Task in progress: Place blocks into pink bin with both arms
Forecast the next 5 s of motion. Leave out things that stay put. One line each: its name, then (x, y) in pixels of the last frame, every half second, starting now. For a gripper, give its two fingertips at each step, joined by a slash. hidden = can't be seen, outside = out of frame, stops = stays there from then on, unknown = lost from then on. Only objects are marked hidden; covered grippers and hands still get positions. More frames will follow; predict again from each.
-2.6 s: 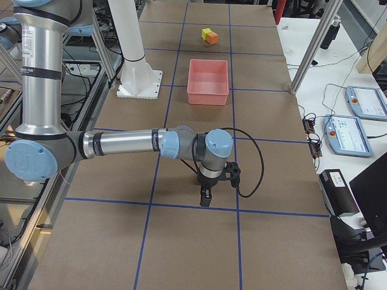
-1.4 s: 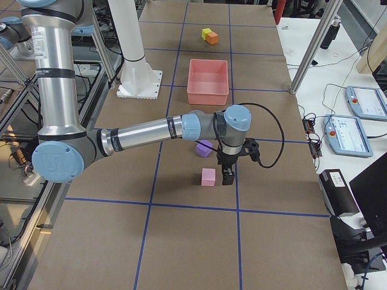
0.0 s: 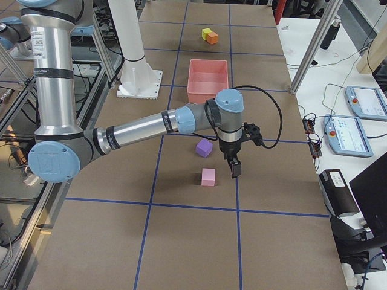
robot's left gripper: outside outside outside outside outside outside (215, 7)/(216, 11) (215, 17)/(211, 22) (214, 19)/(206, 23) (212, 24)/(202, 26) (210, 27)/(200, 29)

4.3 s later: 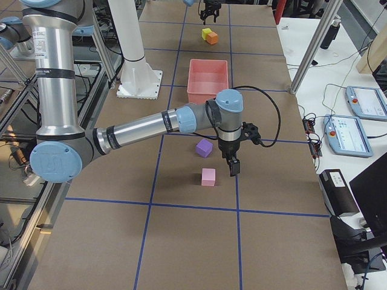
yellow block: (206, 34) (206, 34) (206, 34) (207, 33) (208, 31) (209, 30) (209, 42) (208, 53) (206, 66) (200, 81) (198, 88)
robot's left gripper: (213, 23)/(203, 25) (210, 27)/(201, 28) (210, 29)/(200, 30) (209, 32)/(200, 33) (208, 34)/(202, 35) (210, 29)/(204, 29) (214, 26)/(209, 27) (210, 46)/(207, 49) (204, 69)/(203, 73) (203, 72)/(201, 78) (202, 51)/(199, 57)
robot's right gripper: (225, 158)/(233, 175) (225, 160)/(232, 177) (224, 161)/(232, 178) (224, 161)/(232, 178) (224, 161)/(232, 178) (225, 161)/(232, 178) (225, 160)/(232, 177) (225, 160)/(232, 177) (225, 153)/(231, 171) (225, 150)/(231, 168) (227, 137)/(229, 153)

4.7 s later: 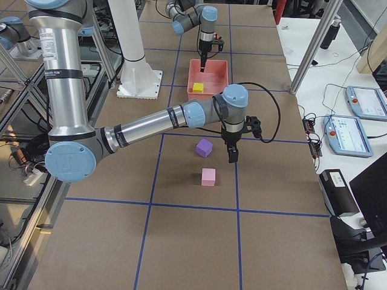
purple block: (204, 148) (204, 148) (204, 148) (204, 148) (204, 148) (204, 148) (203, 148) (207, 130) (211, 97) (210, 75) (206, 61)
robot's left gripper: (202, 66)/(201, 72) (204, 38)/(200, 44) (217, 16)/(210, 22) (223, 6)/(215, 11) (222, 5)/(214, 10) (222, 6)/(214, 10) (222, 6)/(214, 10) (221, 2)/(214, 7) outside outside outside/(217, 1)
robot's right gripper: (227, 145)/(231, 162) (224, 130)/(225, 145) (219, 122)/(215, 136) (212, 131)/(205, 145) (208, 136)/(200, 149) (206, 142)/(199, 154) (206, 144)/(200, 154) (208, 126)/(203, 135) (214, 95)/(210, 103) (212, 67)/(208, 74) (208, 58)/(205, 65)

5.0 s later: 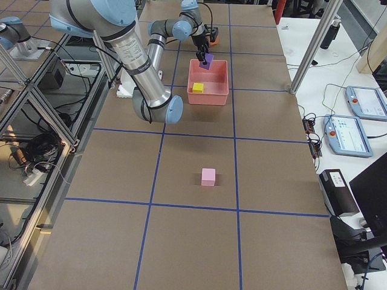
orange block: (213, 39) (213, 39) (213, 39) (213, 39) (213, 39) (213, 39) (214, 39) (215, 40) (216, 40) (214, 48) (214, 60)
purple block: (206, 61) (204, 71) (203, 77) (203, 77) hidden hidden hidden hidden (203, 77) stops
robot's left gripper: outside/(217, 1) outside/(218, 1) outside/(219, 1) (221, 2)/(220, 6) (217, 15)/(220, 19) (210, 30)/(215, 34) (207, 35)/(212, 39) (207, 38)/(211, 42) (210, 40)/(213, 43) (209, 48)/(211, 52) (209, 58)/(212, 64)
robot's right gripper: (208, 58)/(205, 65) (206, 55)/(203, 63) (208, 53)/(205, 62) (222, 62)/(221, 71) (232, 80)/(235, 91) (235, 100)/(240, 113) (234, 109)/(241, 122) (233, 112)/(239, 125) (229, 122)/(235, 136) (221, 143)/(227, 158) (221, 159)/(228, 176)

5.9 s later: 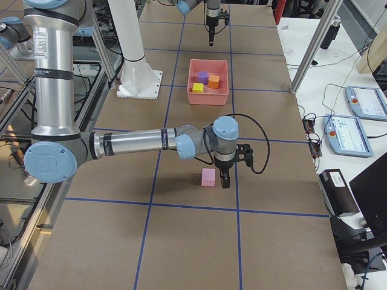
pink block: (208, 177) (208, 177) (208, 177) (208, 177) (213, 163) (222, 134) (221, 108) (214, 84) (214, 83) (216, 91) (216, 91)
robot's left gripper: (211, 38)/(210, 45) (216, 23)/(213, 31) (216, 22)/(213, 30) (216, 22)/(213, 30) (216, 22)/(213, 30) (215, 22)/(212, 30) (216, 17)/(212, 24) (220, 10)/(215, 16) (220, 10)/(215, 16) (220, 10)/(215, 16) outside/(216, 4)
robot's right gripper: (222, 167)/(225, 186) (220, 163)/(221, 180) (215, 164)/(217, 180) (208, 170)/(210, 186) (209, 170)/(210, 181) (222, 140)/(222, 149) (225, 91)/(223, 99) (215, 74)/(213, 81) (212, 74)/(209, 82) (215, 74)/(212, 84) (230, 91)/(231, 102)

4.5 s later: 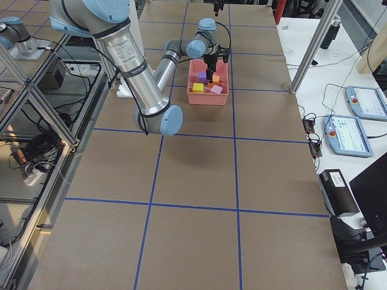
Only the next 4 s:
robot's left gripper: (220, 10)/(215, 16) outside/(216, 5) outside stops
robot's right gripper: (214, 73)/(211, 83) (229, 89)/(229, 100) (234, 121)/(239, 136) (221, 155)/(225, 172) (209, 171)/(211, 191) (208, 173)/(209, 193) (207, 174)/(208, 194) stops

